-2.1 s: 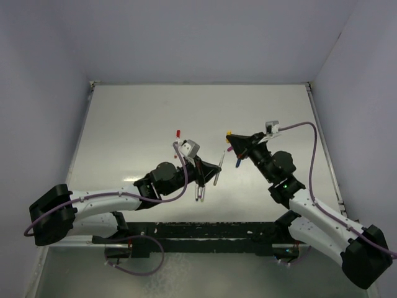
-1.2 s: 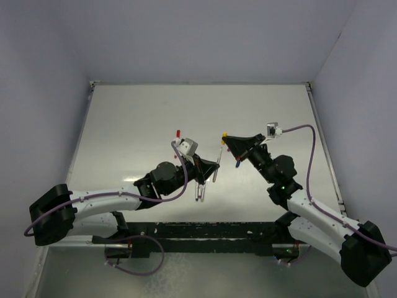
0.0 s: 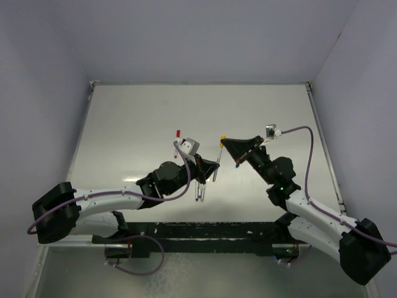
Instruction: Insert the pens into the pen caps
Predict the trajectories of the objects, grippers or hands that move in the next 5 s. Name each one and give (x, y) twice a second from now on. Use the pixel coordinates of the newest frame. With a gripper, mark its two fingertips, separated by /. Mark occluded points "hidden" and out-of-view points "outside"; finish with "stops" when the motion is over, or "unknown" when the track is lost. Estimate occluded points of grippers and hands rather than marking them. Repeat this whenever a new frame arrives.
yellow pen cap: (222, 141) (221, 142) (218, 145) (216, 144) (212, 146) (210, 145) (207, 143) (200, 137) (192, 125) hidden hidden
white pen with yellow end: (218, 164) (217, 164) (215, 162) (215, 160) (211, 161) (208, 160) (205, 158) (199, 152) (190, 141) (187, 144) (185, 144)
robot's left gripper: (219, 164)/(219, 164) (218, 162)/(218, 162) (217, 160)/(217, 160) (216, 157)/(216, 157) (212, 158)/(212, 158) (209, 156)/(209, 156) (206, 156)/(206, 156) (200, 153)/(200, 153) (193, 134)/(193, 134) (188, 140)/(188, 140) (184, 141)/(184, 141)
robot's right gripper: (223, 139)/(223, 139) (222, 141)/(222, 141) (219, 143)/(219, 143) (215, 145)/(215, 145) (211, 147)/(211, 147) (209, 146)/(209, 146) (207, 145)/(207, 145) (205, 143)/(218, 138) (225, 145)/(246, 144) (232, 149)/(253, 150) (230, 150)/(252, 152)

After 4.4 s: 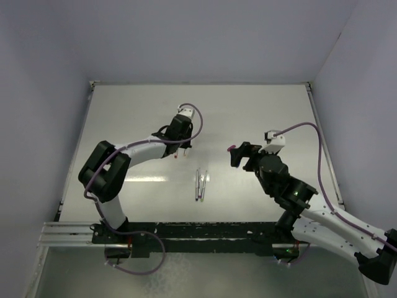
white pen with blue end: (197, 185) (197, 185) (197, 185) (197, 185) (197, 185) (197, 185) (197, 185) (197, 185) (196, 185) (194, 185) (188, 184)
robot's left gripper: (188, 140)/(188, 140) (185, 141)/(185, 141) (183, 143)/(185, 143) (182, 140)/(186, 140) (187, 140)/(191, 141) (192, 174)/(196, 175) (192, 182)/(197, 183) (191, 184)/(197, 185) (192, 184)/(198, 186) (190, 186)/(196, 188) (184, 189)/(190, 190)
robot's right gripper: (231, 149)/(253, 150) (230, 150)/(252, 152) (230, 150)/(252, 152) (230, 151)/(252, 153) (235, 149)/(257, 153) (249, 142)/(270, 149) (249, 147)/(269, 154) (247, 148)/(268, 155) stops

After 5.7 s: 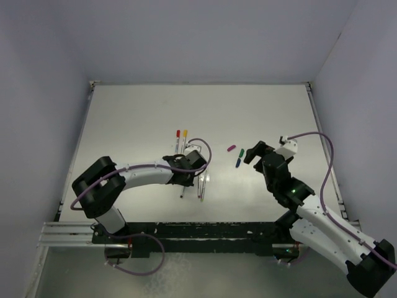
white pen with blue end: (185, 183) (185, 184) (186, 185) (187, 185) (178, 191) (181, 188) (184, 184) (183, 186) (183, 186) (186, 184) (201, 181)
robot's left gripper: (187, 183)/(187, 183) (185, 185)/(187, 186) (185, 186)/(188, 187) (186, 188)/(186, 188) (179, 192)/(179, 192) (182, 185)/(182, 185) (186, 183)/(186, 183) (185, 185)/(185, 185) (185, 185)/(185, 185) (186, 184)/(186, 184) (203, 180)/(203, 180)
robot's right gripper: (248, 150)/(268, 158) (247, 153)/(267, 161) (247, 153)/(267, 161) (248, 152)/(267, 160) (252, 158)/(260, 161) (238, 159)/(248, 161) (234, 159)/(243, 161) (234, 159)/(242, 160) (236, 160)/(238, 160) (237, 162)/(239, 162) (235, 143)/(237, 143)

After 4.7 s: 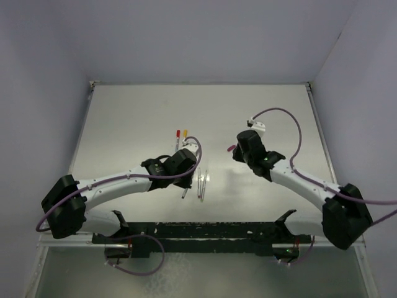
white pen with blue end: (189, 183) (212, 179) (221, 172) (221, 168) (221, 168) (221, 168) (221, 167) (221, 167) (221, 167) (220, 165) (217, 165)
blue pen cap: hidden hidden hidden (233, 141) (230, 143) (230, 143) (229, 144) (229, 144) (228, 145) (224, 149) (221, 150)
robot's left gripper: (191, 182)/(191, 182) (214, 179)/(214, 179) (223, 171)/(223, 171) (223, 168)/(223, 168) (223, 168)/(223, 168) (223, 168)/(223, 168) (223, 168)/(223, 168) (223, 168)/(223, 168) (222, 166)/(222, 166) (222, 163)/(222, 163) (219, 162)/(219, 162)
robot's right gripper: (235, 151)/(237, 151) (234, 144)/(235, 144) (233, 138)/(234, 138) (234, 136)/(235, 137) (231, 138)/(232, 138) (230, 139)/(231, 139) (230, 139)/(231, 139) (230, 140)/(231, 140) (228, 142)/(229, 142) (225, 146)/(226, 146) (221, 149)/(222, 148)

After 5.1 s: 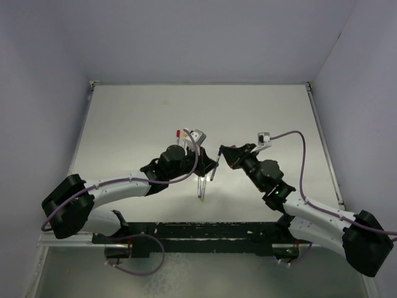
white pen with blue end: (216, 165) (211, 158) (206, 151) (198, 143) (192, 143) (190, 147) stops
blue pen cap: (220, 150) (215, 143) (209, 135) (204, 128) hidden hidden hidden hidden (194, 135) stops
robot's left gripper: (217, 161)/(217, 161) (213, 162)/(213, 162) (206, 147)/(206, 147) (199, 137)/(199, 137) (191, 141)/(192, 141) (188, 145)/(192, 145) (188, 143)/(194, 143) (186, 149)/(194, 150) (192, 174)/(201, 177) (193, 184)/(202, 187) (192, 184)/(201, 187)
robot's right gripper: (219, 149)/(221, 149) (216, 150)/(217, 150) (217, 143)/(228, 142) (227, 149)/(248, 150) (230, 155)/(251, 157) (230, 155)/(251, 157) (229, 155)/(250, 157) (231, 154)/(252, 157) (237, 151)/(259, 156) stops

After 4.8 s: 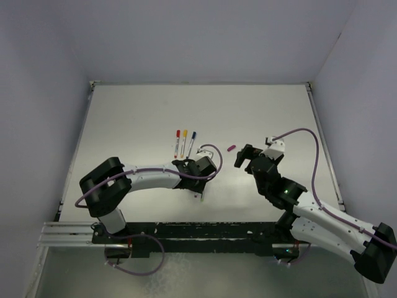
white pen with magenta end: (198, 183) (198, 182) (198, 182) (195, 181) (188, 179) (183, 180) stops
robot's left gripper: (192, 185)/(201, 188) (194, 184)/(201, 186) (196, 186)/(198, 186) (194, 188)/(194, 188) (190, 180)/(190, 180) (185, 182)/(185, 182) (184, 183)/(184, 183) stops
robot's right gripper: (239, 152)/(260, 157) (239, 152)/(260, 158) (240, 153)/(261, 159) (241, 150)/(253, 153) (237, 141)/(240, 141) (226, 139)/(235, 141) (228, 140)/(236, 143) (228, 144)/(235, 146) (229, 145)/(235, 147) (231, 144)/(235, 146) (233, 147)/(234, 147)

